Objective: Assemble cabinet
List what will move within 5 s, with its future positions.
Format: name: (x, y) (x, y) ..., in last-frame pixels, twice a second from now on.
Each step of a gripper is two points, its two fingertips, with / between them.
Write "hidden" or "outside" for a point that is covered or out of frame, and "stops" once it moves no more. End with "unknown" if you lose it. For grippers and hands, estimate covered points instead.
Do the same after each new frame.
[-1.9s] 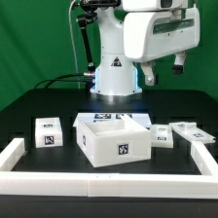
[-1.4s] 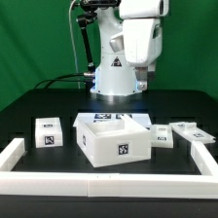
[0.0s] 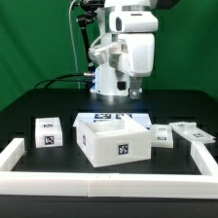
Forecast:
white cabinet body: (113, 140) (113, 140) (113, 140) (113, 140) (113, 140) (111, 139) (110, 139) (118, 143) (132, 150) (154, 157) (166, 158)
gripper: (134, 96)/(124, 90) (121, 106)/(105, 98) (117, 114)/(103, 104) (118, 129)/(105, 116) (116, 131)/(106, 119) (112, 127)/(108, 123) (110, 125)/(109, 125) (112, 128)/(112, 128) (131, 135)/(131, 135) (160, 142)/(160, 141) (174, 143)/(173, 142)

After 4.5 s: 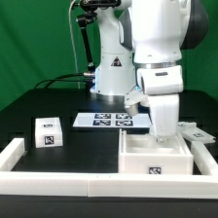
white cabinet body: (154, 157) (166, 158) (171, 158) stops
white cabinet door with handle: (192, 132) (192, 132) (192, 132) (192, 132) (192, 132) (192, 132) (192, 132) (192, 132) (192, 133) (193, 133) (187, 129)
gripper: (160, 142)/(160, 141) (174, 143)/(173, 142) (175, 146)/(172, 140) (177, 151)/(169, 136) (176, 129)/(168, 117) (193, 118)/(181, 110) (195, 122)/(185, 113) (201, 125)/(185, 118) (199, 131)/(186, 122) (195, 130)/(188, 126) (192, 128)/(191, 128)

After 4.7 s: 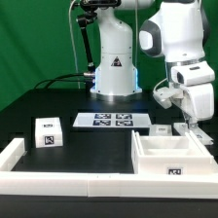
white cabinet door with handle: (193, 134) (183, 127) (174, 120) (172, 119) (171, 121) (173, 122) (173, 123) (175, 124) stops
gripper: (193, 129)/(191, 127) (192, 128)/(191, 127) (176, 113)/(176, 112) (171, 113)/(170, 112) (170, 115)/(170, 114) (172, 116)/(172, 115) (171, 118)/(170, 117) (173, 117)/(173, 117) (178, 118)/(178, 117) (176, 118)/(176, 117) (175, 118)/(175, 117)

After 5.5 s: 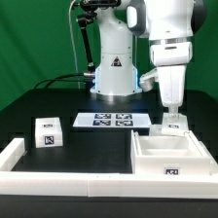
white cabinet door with handle: (175, 124) (174, 127) (173, 129) (176, 136) (180, 141) (183, 144) stops
gripper: (174, 118)/(174, 117) (171, 123)/(171, 122) (171, 124)/(171, 123) (173, 128)/(172, 127) (179, 136)/(178, 135) (182, 140)/(181, 139) (183, 143)/(180, 137) (184, 139)/(179, 129) (175, 109)/(179, 106) (169, 109)/(175, 106) (166, 119)/(171, 113)

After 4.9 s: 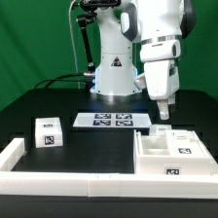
white cabinet door with handle: (161, 136) (161, 136) (161, 136) (161, 136) (159, 136) (157, 130) (155, 122) (150, 123) (148, 124) (148, 125) (150, 126)
gripper: (167, 117)/(172, 111) (166, 127)/(169, 120) (163, 133)/(166, 124) (163, 136)/(166, 128) (162, 133)/(163, 132) (163, 130)/(163, 130) (159, 118)/(159, 117) (155, 119)/(155, 118) (151, 121)/(151, 120) (153, 122)/(153, 122) (153, 123)/(154, 122)

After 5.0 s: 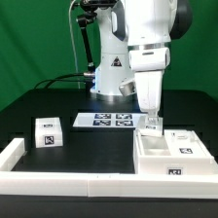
white cabinet door with handle: (150, 126) (151, 127) (151, 127) (152, 129) (152, 132) (153, 136) (154, 141) (156, 144) stops
gripper: (153, 123)/(154, 122) (153, 123)/(153, 122) (153, 123)/(153, 122) (154, 126)/(154, 125) (154, 126)/(154, 126) (154, 130)/(154, 129) (156, 139)/(156, 137) (158, 143)/(158, 141) (155, 140)/(155, 135) (146, 130)/(151, 120) (145, 115)/(159, 109)

